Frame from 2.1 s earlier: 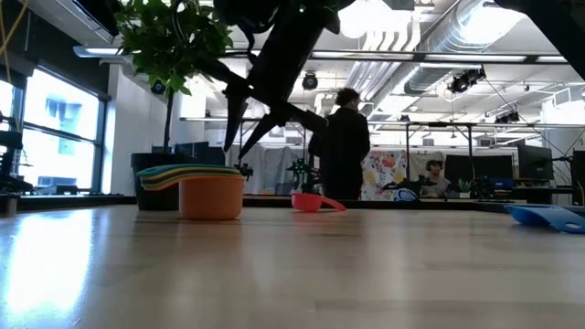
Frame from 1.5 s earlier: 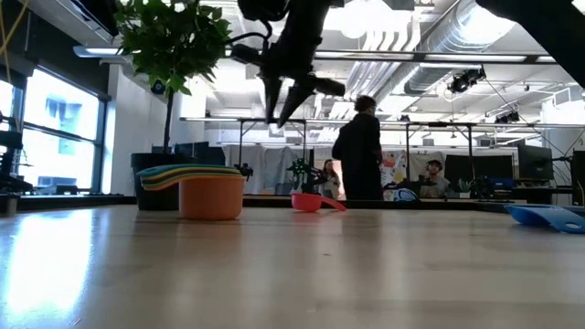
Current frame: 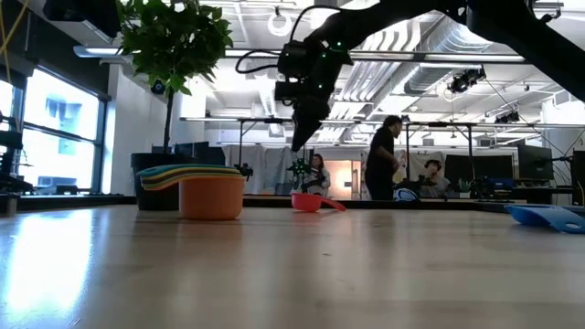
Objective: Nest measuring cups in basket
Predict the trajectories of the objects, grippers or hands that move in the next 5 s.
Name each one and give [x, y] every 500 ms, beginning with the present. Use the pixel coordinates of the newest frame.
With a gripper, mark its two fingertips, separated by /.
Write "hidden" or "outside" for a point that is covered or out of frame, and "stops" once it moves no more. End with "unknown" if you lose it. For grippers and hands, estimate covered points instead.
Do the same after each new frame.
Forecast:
red measuring cup: [313, 202] [313, 202] [313, 202] [309, 194] [301, 174] [293, 143] [287, 105] [280, 67] [277, 50] stops
robot's left gripper: [115, 37]/[119, 32] [115, 37]/[118, 32] [115, 37]/[119, 33] [116, 38]/[120, 34] [116, 38]/[119, 34] [111, 31]/[112, 27] [106, 57]/[105, 52] [91, 87]/[90, 82] [88, 127]/[87, 123] [115, 163]/[115, 161] [134, 196]/[136, 194]
robot's right gripper: [293, 152]/[292, 152] [293, 187]/[291, 185] [300, 201]/[298, 199] [303, 206]/[303, 206] [308, 191]/[308, 191] [287, 137]/[287, 137] [283, 97]/[283, 97] [285, 73]/[285, 73] [285, 56]/[285, 56] stops

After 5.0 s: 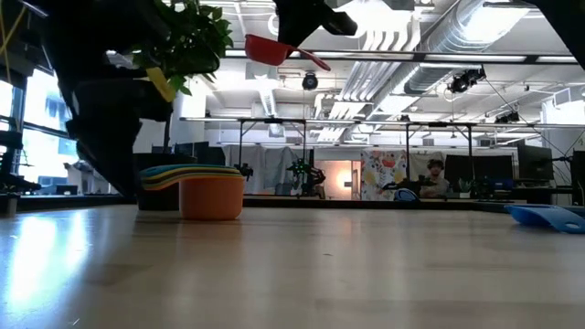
red measuring cup: [273, 50] [273, 51] [273, 51] [273, 51] [271, 48] [244, 45] [210, 58] [209, 117] [213, 148] [212, 161] [210, 165]
robot's left gripper: [134, 196]/[136, 194] [156, 196]/[159, 194] [179, 201]/[182, 199] [198, 190]/[200, 186] [151, 156]/[151, 152] [150, 91]/[149, 85] [141, 52]/[139, 44] [131, 59]/[129, 51] stops
robot's right gripper: [281, 57]/[281, 57] [281, 57]/[281, 57] [281, 58]/[281, 58] [281, 58]/[281, 58] [281, 56]/[281, 56] [264, 39]/[264, 39] [226, 62]/[226, 62] [226, 125]/[226, 125] [234, 147]/[234, 147] [231, 162]/[231, 162] [226, 161]/[234, 164]

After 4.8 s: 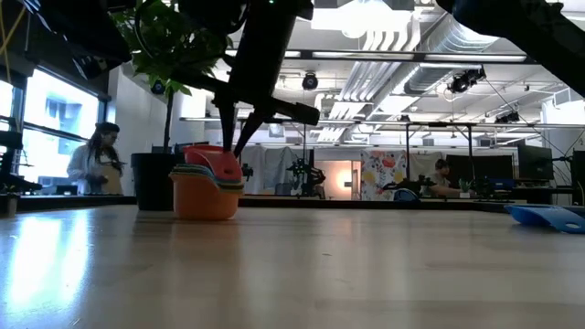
red measuring cup: [211, 162] [208, 170] [207, 174] [207, 174] [207, 174] [207, 174] [207, 174] [210, 174] stops
robot's left gripper: [131, 59]/[129, 52] [131, 59]/[129, 52] [124, 68]/[122, 61] [123, 68]/[121, 60] [118, 45]/[116, 36] [119, 27]/[118, 17] [125, 31]/[124, 22] [126, 32]/[125, 23] [126, 32]/[125, 23] [131, 35]/[130, 27] [143, 44]/[143, 37]
robot's right gripper: [229, 162]/[231, 163] [221, 161]/[232, 164] [187, 135]/[196, 140] [104, 68]/[113, 78] [95, 52]/[105, 63] [139, 84]/[148, 91] [159, 126]/[169, 132] [186, 168]/[197, 172] [191, 168]/[202, 171] [213, 84]/[222, 89] [312, 70]/[318, 71]

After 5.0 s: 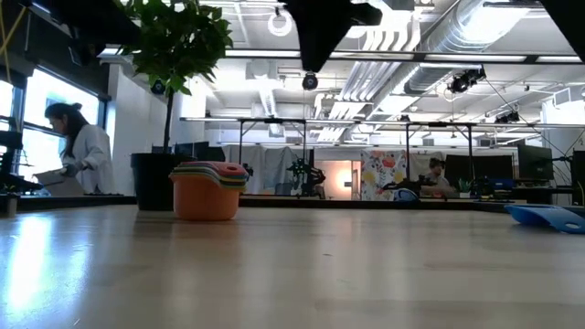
blue measuring cup: [545, 218] [545, 218] [545, 218] [545, 218] [545, 218] [545, 218] [545, 218] [537, 214] [527, 217] stops
robot's left gripper: [143, 44]/[143, 37] [146, 47]/[147, 41] stops
robot's right gripper: [312, 70]/[318, 71] [383, 88]/[387, 88] [459, 109]/[464, 109] [521, 155]/[528, 156] [548, 179]/[557, 179] [552, 190]/[562, 189] [556, 195]/[567, 195] [562, 209]/[574, 208] [547, 206]/[559, 205] [544, 208]/[556, 208] [543, 221]/[554, 221]

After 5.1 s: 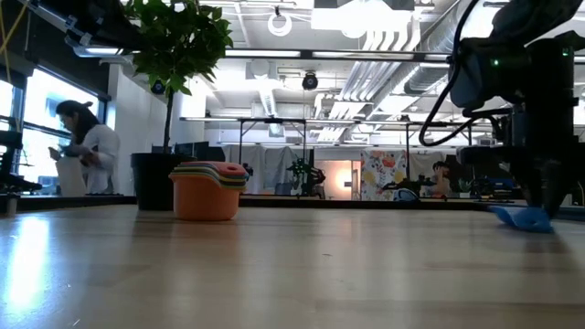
blue measuring cup: [522, 218] [511, 207] [424, 147] [340, 81] [297, 26] [236, 44] [214, 91] [213, 129] [214, 149] [216, 159] [213, 165]
robot's left gripper: [146, 47]/[149, 45] [146, 47]/[149, 45] [149, 48]/[152, 45] [148, 49]/[148, 43] [139, 51]/[137, 45] [124, 70]/[122, 65] [119, 73]/[117, 68] [119, 74]/[117, 69] stops
robot's right gripper: [543, 220]/[549, 220] [517, 206]/[517, 206] [426, 151]/[426, 151] [340, 86]/[340, 86] [303, 25]/[303, 25] [241, 45]/[241, 45] [221, 97]/[221, 97] [218, 137]/[218, 137] [220, 154]/[220, 154] [220, 158]/[224, 159] [216, 152]/[227, 158]

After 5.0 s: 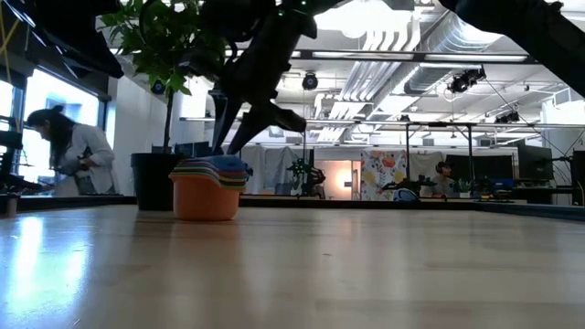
robot's left gripper: [123, 75]/[121, 71] [123, 70]/[121, 65] [120, 48]/[117, 42] [110, 13]/[104, 5] [108, 11]/[103, 3] [109, 13]/[103, 5] [109, 13]/[103, 5] [108, 13]/[103, 5] [106, 18]/[101, 10] [96, 12]/[90, 4] [87, 3]/outside
robot's right gripper: [216, 152]/[227, 158] [214, 142]/[226, 149] [148, 95]/[161, 107] [123, 7]/[135, 23] [140, 46]/[154, 59] [156, 100]/[171, 111] [168, 145]/[186, 154] [182, 163]/[199, 170] [195, 167]/[212, 172] [176, 143]/[193, 151] [184, 84]/[199, 93]

